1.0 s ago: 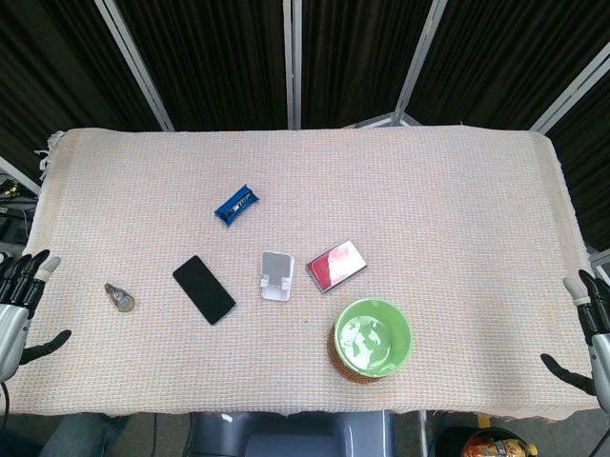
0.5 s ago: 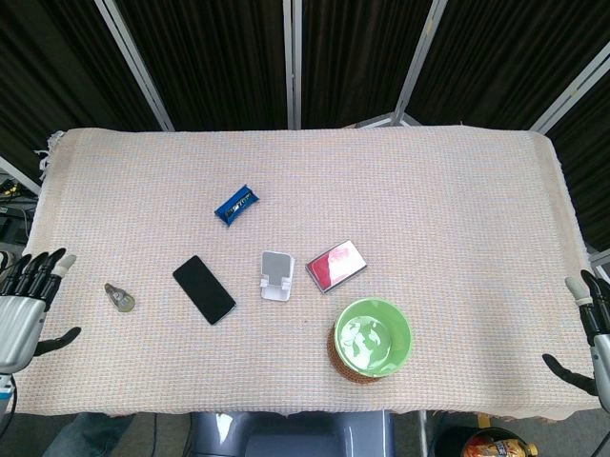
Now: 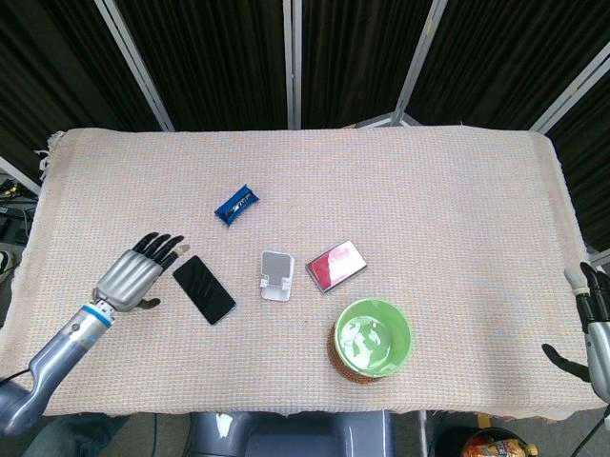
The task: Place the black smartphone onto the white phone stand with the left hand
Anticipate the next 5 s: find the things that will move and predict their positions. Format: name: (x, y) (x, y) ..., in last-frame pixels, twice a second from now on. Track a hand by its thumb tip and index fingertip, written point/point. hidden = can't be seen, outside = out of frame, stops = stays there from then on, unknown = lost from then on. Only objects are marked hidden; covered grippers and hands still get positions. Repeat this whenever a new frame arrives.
black smartphone: (204, 289) (204, 289) (205, 289) (206, 288) (213, 265) (242, 237) (273, 246) (277, 252) (279, 255) stops
left robot hand: (158, 301)/(188, 247) (180, 302)/(210, 267) (188, 308)/(223, 275) (192, 309)/(228, 277) (203, 285)/(236, 260) (234, 254)/(268, 249) (253, 251)/(289, 243) (257, 255)/(295, 250) (260, 259)/(306, 259) (255, 253)/(314, 253) (247, 242)/(305, 231)
right robot hand: (544, 346)/(568, 270) (550, 343)/(576, 268) (553, 342)/(580, 266) (555, 342)/(583, 266) (559, 343)/(589, 267) (566, 344)/(600, 268) (573, 343)/(608, 268) (574, 343)/(608, 269) (577, 343)/(608, 269) (575, 345)/(608, 271) (572, 348)/(608, 272)

